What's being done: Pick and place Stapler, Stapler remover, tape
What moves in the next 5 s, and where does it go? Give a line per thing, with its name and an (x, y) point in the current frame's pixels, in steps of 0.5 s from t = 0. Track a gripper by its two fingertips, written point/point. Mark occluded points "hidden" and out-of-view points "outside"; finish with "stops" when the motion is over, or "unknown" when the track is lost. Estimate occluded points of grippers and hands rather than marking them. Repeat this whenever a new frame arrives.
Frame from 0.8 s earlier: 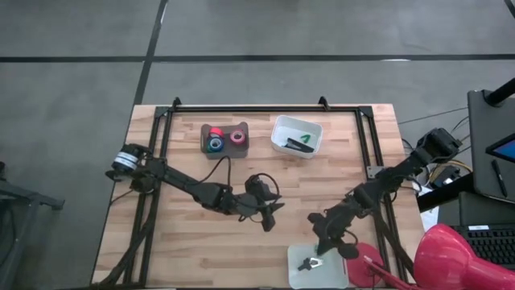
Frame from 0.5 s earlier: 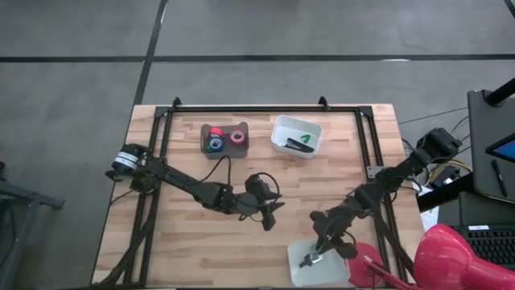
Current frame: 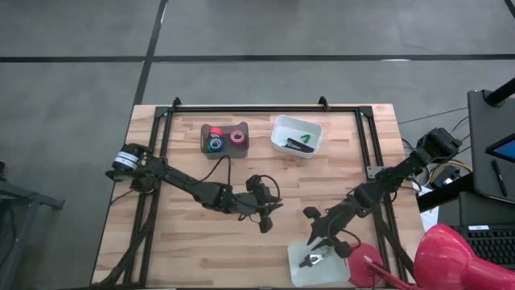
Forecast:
robot's left gripper: (282, 198)/(283, 203) (269, 200)/(269, 200) (236, 174)/(237, 176) (221, 174)/(221, 176) (209, 174)/(209, 176) stops
robot's right gripper: (312, 252)/(308, 247) (299, 230)/(299, 230) (303, 195)/(303, 195) (318, 188)/(318, 188) (326, 186)/(326, 186) stops

